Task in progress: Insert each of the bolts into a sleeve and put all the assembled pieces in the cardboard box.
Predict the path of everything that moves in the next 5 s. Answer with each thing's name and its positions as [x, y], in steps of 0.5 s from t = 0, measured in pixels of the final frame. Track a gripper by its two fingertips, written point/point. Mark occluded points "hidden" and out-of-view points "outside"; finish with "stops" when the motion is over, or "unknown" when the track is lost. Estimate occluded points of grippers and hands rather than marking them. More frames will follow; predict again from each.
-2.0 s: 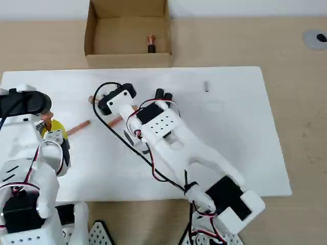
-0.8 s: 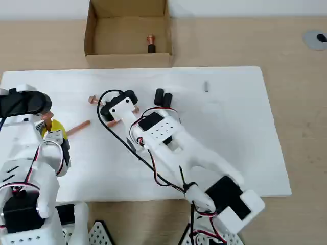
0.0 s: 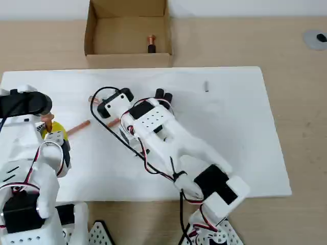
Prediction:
copper bolt: [49, 125] [39, 117] [29, 104] [52, 114] [74, 128] [90, 134] [98, 121] [102, 122] [105, 127] [108, 134] [112, 140]
black sleeve: [145, 151] [133, 123] [133, 108] [121, 128] [113, 140] [112, 139] [112, 137] [113, 138] [113, 139] [114, 140] [114, 142]
left gripper: [43, 123]/[53, 121] [34, 115]/[43, 113] [24, 101]/[33, 98] [40, 110]/[54, 104] [59, 124]/[74, 117] [76, 128]/[91, 123] [85, 114]/[99, 110] [89, 114]/[104, 112] [93, 116]/[107, 115] [96, 122]/[112, 122] [98, 127]/[118, 129]
right gripper: [141, 154]/[151, 146] [130, 127]/[139, 119] [128, 113]/[137, 105] [115, 132]/[125, 123] [106, 144]/[117, 134] [105, 142]/[116, 131] [105, 141]/[115, 128] [106, 142]/[115, 128] [107, 143]/[115, 129] stops

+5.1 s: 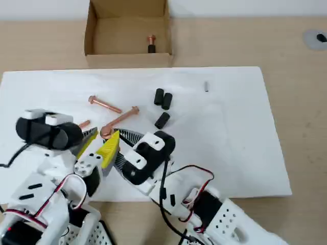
copper bolt: [112, 140] [121, 130] [138, 81] hidden hidden hidden hidden hidden [149, 41] stops
black sleeve: [114, 142] [122, 132] [138, 84] hidden hidden hidden hidden hidden [148, 47] stops
left gripper: [97, 127]/[119, 130] [83, 124]/[106, 127] [79, 128]/[82, 130] [73, 127]/[77, 128] [66, 127]/[71, 127] [60, 126]/[66, 126] [61, 122]/[70, 122] [50, 116]/[63, 112] [41, 131]/[54, 115] [54, 142]/[58, 123] [56, 140]/[55, 118]
right gripper: [108, 145]/[117, 129] [113, 133]/[126, 120] [130, 83]/[142, 76] [134, 68]/[145, 62] [138, 52]/[149, 48] [143, 37]/[152, 34] [143, 41]/[153, 38] [145, 44]/[155, 41] [145, 47]/[155, 43] [145, 48]/[156, 44] [146, 51]/[161, 45]

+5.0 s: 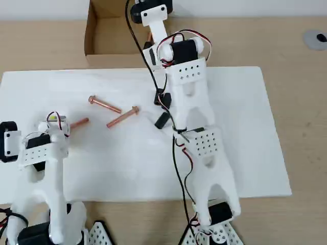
copper bolt: [72, 126] [70, 122] [70, 123] [70, 122] [70, 122] [66, 129] [60, 116] [42, 102] [34, 100] [33, 110] [33, 114]
left gripper: [56, 140]/[55, 118] [57, 138]/[56, 113] [57, 139]/[56, 115] [61, 133]/[64, 115] [63, 127]/[67, 118] [60, 130]/[65, 124] [55, 113]/[61, 112] [37, 97]/[45, 95] [30, 100]/[42, 97] [29, 108]/[39, 104] [28, 111]/[38, 107]
right gripper: [146, 51]/[161, 45] [146, 51]/[162, 45] [146, 51]/[162, 45] [146, 51]/[162, 45] [146, 51]/[162, 45] [149, 50]/[166, 44] [156, 50]/[173, 46] [153, 100]/[174, 92] [152, 112]/[172, 103] [152, 121]/[170, 110] [154, 119]/[172, 110]

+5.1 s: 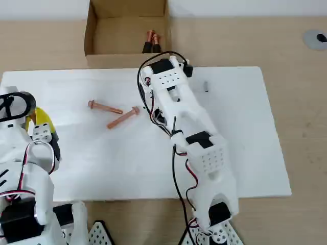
black sleeve: [161, 119] [161, 117] [162, 118] [163, 119] [164, 120] [165, 118] [165, 113] [162, 102] [154, 120] [146, 139] [145, 144]
right gripper: [155, 118]/[172, 110] [155, 118]/[172, 110] [155, 119]/[172, 111] [156, 119]/[172, 111] [157, 120]/[172, 112] [160, 118]/[172, 113] [160, 112]/[171, 109] [157, 102]/[168, 98] [148, 120]/[160, 116] [140, 139]/[151, 133] [138, 145]/[150, 138]

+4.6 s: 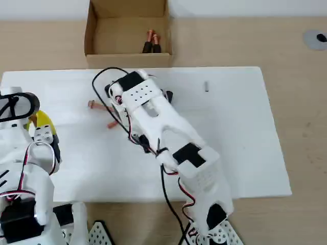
copper bolt: [34, 117] [34, 117] [34, 117] [34, 117] [34, 117] [34, 117] [34, 117] [25, 118] [20, 118] [21, 114] [23, 103]
black sleeve: [145, 143] [145, 144] [142, 155] [139, 152] [138, 147] [138, 146] [137, 142] [137, 102] hidden hidden hidden
left gripper: [29, 114]/[39, 110] [29, 114]/[39, 110] [29, 114]/[39, 110] [29, 114]/[39, 110] [30, 114]/[40, 110] [30, 114]/[40, 111] [29, 114]/[40, 111] [17, 115]/[30, 109] [7, 116]/[21, 108] [6, 111]/[20, 102] [7, 101]/[21, 92]
right gripper: [138, 143]/[149, 136] [138, 145]/[150, 138] [138, 163]/[157, 150] [136, 159]/[156, 146] [132, 152]/[145, 143] [132, 150]/[144, 142] [132, 146]/[143, 138] [132, 107]/[142, 99] [121, 102]/[132, 92] [112, 115]/[123, 104] [114, 109]/[125, 98]

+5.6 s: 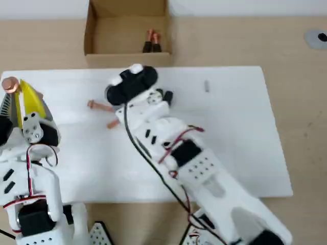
copper bolt: [25, 90] [61, 91] [84, 108] [92, 124] [92, 122] [89, 121] [92, 118] [93, 119] [95, 126] stops
black sleeve: hidden [117, 108] [107, 132] [104, 138] [105, 137] stops
left gripper: [8, 89]/[21, 79] [46, 89]/[61, 81] [69, 104]/[85, 99] [77, 119]/[95, 115] [78, 116]/[94, 112] [76, 115]/[91, 111] [78, 114]/[94, 109] [78, 116]/[95, 111] [81, 121]/[97, 118] [85, 123]/[102, 121] [83, 122]/[100, 120]
right gripper: [116, 101]/[127, 91] [109, 111]/[120, 101] [99, 136]/[108, 123] [97, 142]/[105, 128] [98, 142]/[105, 128] stops

